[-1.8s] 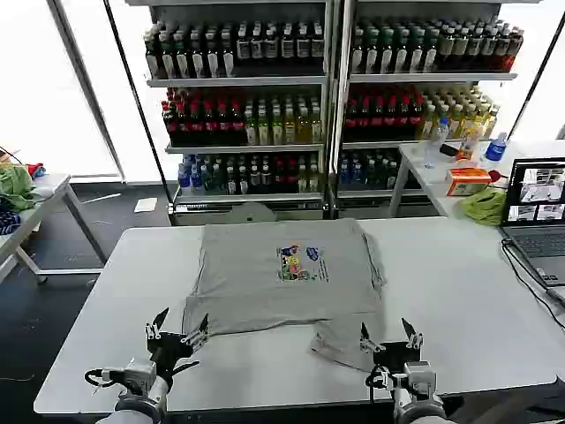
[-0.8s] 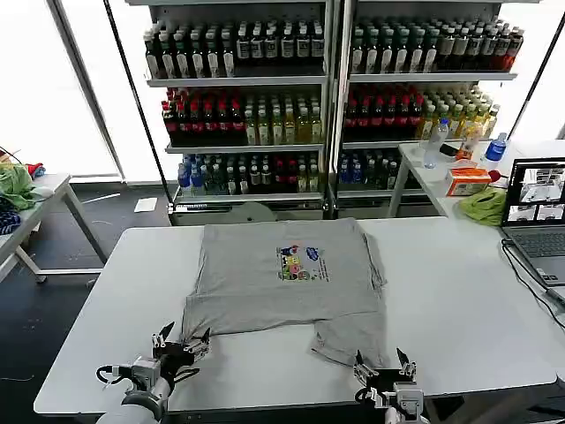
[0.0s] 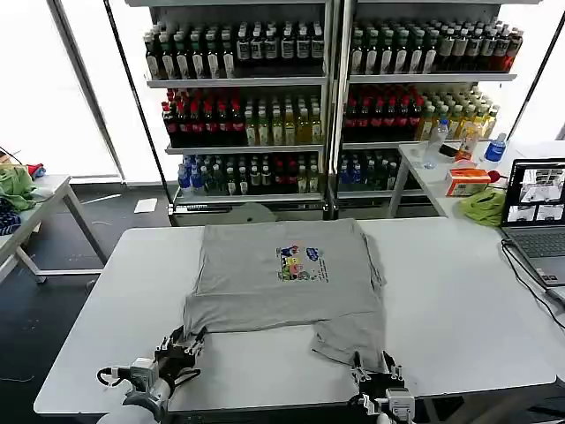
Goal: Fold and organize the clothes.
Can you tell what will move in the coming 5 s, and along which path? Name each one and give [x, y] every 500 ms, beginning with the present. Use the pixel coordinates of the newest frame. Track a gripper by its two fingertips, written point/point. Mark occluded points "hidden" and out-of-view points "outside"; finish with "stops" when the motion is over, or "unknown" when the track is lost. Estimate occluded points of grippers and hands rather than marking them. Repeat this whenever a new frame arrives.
gray printed T-shirt: [288, 280] [288, 277] [287, 275] [287, 272] [287, 265] [286, 258] stops
robot's left gripper: [197, 334]/[198, 334] [203, 338]/[203, 338] [206, 325]/[206, 325] [205, 300]/[205, 301] [210, 275]/[211, 275] [211, 258]/[212, 258] [197, 255]/[223, 255] [193, 261]/[219, 262] [191, 270]/[218, 273] [187, 280]/[215, 283] [187, 280]/[214, 282]
robot's right gripper: [370, 355]/[370, 355] [369, 351]/[369, 351] [373, 315]/[373, 315] [370, 281]/[370, 281] [366, 246]/[366, 246] [356, 229]/[356, 229] [335, 229]/[361, 226] [341, 238]/[367, 238] [356, 247]/[384, 246] [366, 262]/[395, 261] [366, 270]/[394, 271]

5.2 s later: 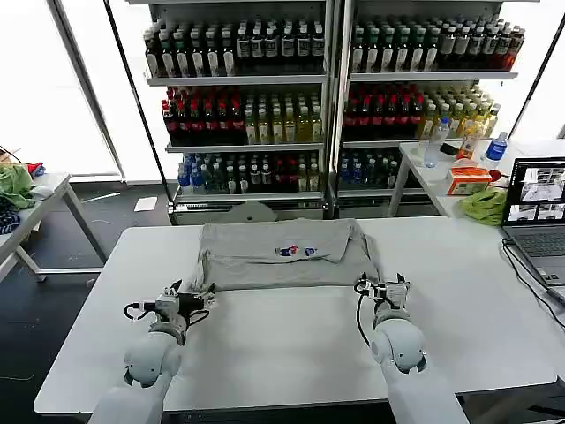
gray printed T-shirt: [286, 255] [286, 255] [287, 256] [288, 263] [289, 269] [290, 291] [292, 312] [294, 321] stops
robot's left gripper: [187, 281]/[214, 283] [201, 287]/[201, 287] [203, 291]/[203, 291] [201, 293]/[201, 293] [192, 301]/[192, 301] [197, 334]/[197, 334] [194, 364]/[194, 364] [177, 374]/[212, 379] [188, 368]/[225, 373] [163, 330]/[202, 334] [165, 293]/[200, 302]
robot's right gripper: [366, 274]/[394, 274] [375, 284]/[375, 284] [372, 291]/[372, 291] [373, 295]/[373, 295] [379, 295]/[379, 295] [391, 319]/[391, 319] [398, 342]/[398, 342] [384, 355]/[420, 357] [395, 333]/[433, 336] [414, 300]/[453, 307] [402, 252]/[436, 255]

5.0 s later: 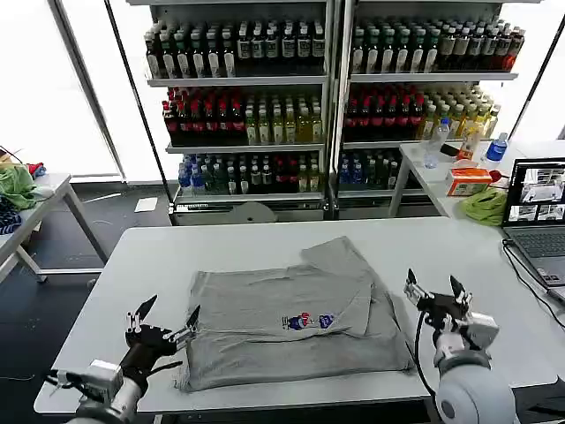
robot's left gripper: [165, 293]/[200, 302] [181, 258]/[209, 269] [183, 253]/[208, 259] [186, 256]/[211, 261] [188, 259]/[212, 265] [187, 270]/[212, 274] [201, 279]/[201, 279] [204, 284]/[204, 284] [199, 278]/[199, 278] [196, 267]/[196, 267] [194, 272]/[194, 272]
robot's right gripper: [402, 252]/[436, 255] [369, 218]/[397, 213] [341, 224]/[365, 216] [335, 234]/[357, 225] [331, 239]/[353, 232] [329, 241]/[351, 235] [344, 245]/[344, 245] [344, 252]/[344, 252] [342, 243]/[342, 243] [341, 231]/[341, 231] [348, 232]/[348, 232]

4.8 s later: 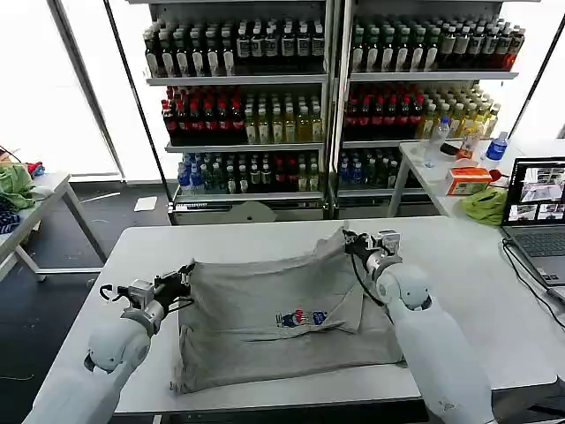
gray printed T-shirt: [291, 314] [293, 322] [294, 333] [294, 340] [294, 342] [294, 342] [294, 342] [294, 342] [292, 342] [278, 339] [173, 332]
robot's left gripper: [194, 267]/[194, 267] [193, 285]/[193, 285] [192, 310]/[192, 310] [194, 321]/[194, 321] [180, 316]/[208, 326] [175, 312]/[204, 320] [170, 320]/[200, 322] [176, 327]/[201, 328] [193, 334]/[193, 334] [180, 325]/[180, 325] [75, 301]/[75, 301]
robot's right gripper: [344, 230]/[344, 230] [352, 246]/[352, 246] [373, 281]/[373, 281] [379, 307]/[379, 307] [374, 316]/[389, 315] [379, 308]/[410, 307] [401, 285]/[436, 286] [404, 281]/[439, 282] [407, 276]/[443, 278] [408, 273]/[444, 274] [403, 268]/[438, 270]

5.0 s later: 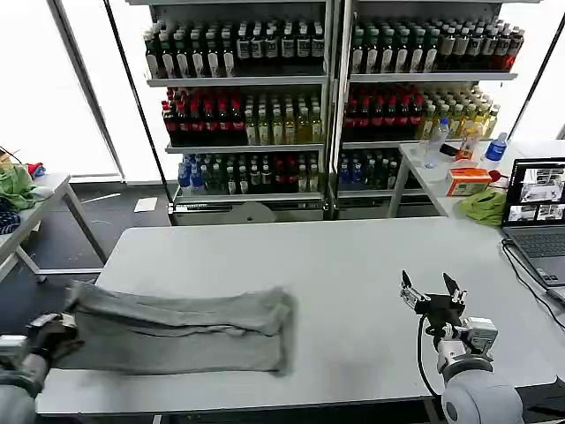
gray printed T-shirt: [173, 332] [108, 324] [128, 326] [147, 329] [157, 329] [160, 329] stops
robot's left gripper: [75, 301]/[75, 301] [27, 274]/[27, 274] [109, 298]/[109, 298] [163, 302]/[163, 302] [196, 307]/[196, 307] [197, 297]/[219, 304] [204, 296]/[233, 303] [197, 289]/[227, 292] [127, 285]/[158, 282] [109, 301]/[139, 296] [113, 315]/[143, 311]
robot's right gripper: [403, 268]/[438, 270] [405, 269]/[440, 271] [405, 280]/[441, 282] [407, 288]/[444, 290] [406, 296]/[443, 299] [403, 298]/[439, 301] [399, 299]/[435, 301] [392, 296]/[427, 298] [382, 289]/[416, 288] stops

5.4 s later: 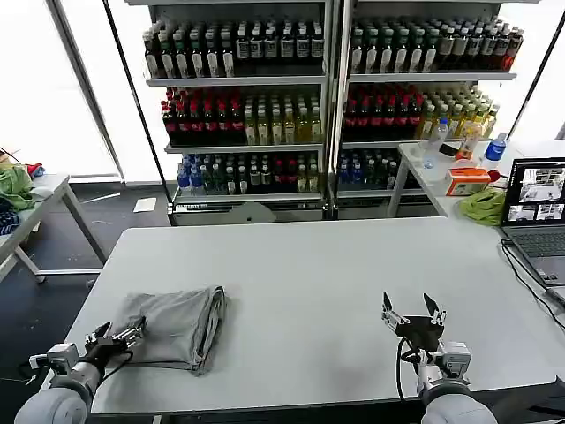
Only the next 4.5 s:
gray printed T-shirt: [162, 329] [137, 326] [112, 323] [82, 317] [83, 311] [146, 312] [201, 314] [228, 317] [234, 318] [234, 318]
robot's left gripper: [128, 320]/[133, 320] [135, 322]/[135, 322] [115, 318]/[115, 318] [30, 291]/[30, 291] [49, 283]/[49, 283] [175, 287]/[175, 287] [231, 289]/[255, 296] [266, 293]/[295, 300] [244, 284]/[274, 289] [185, 281]/[216, 283]
robot's right gripper: [385, 291]/[419, 291] [385, 290]/[419, 290] [384, 287]/[419, 287] [377, 286]/[410, 285] [381, 288]/[415, 288] [380, 295]/[415, 295] [369, 302]/[403, 301] [360, 301]/[392, 300] [336, 298]/[367, 298] [292, 304]/[319, 304]

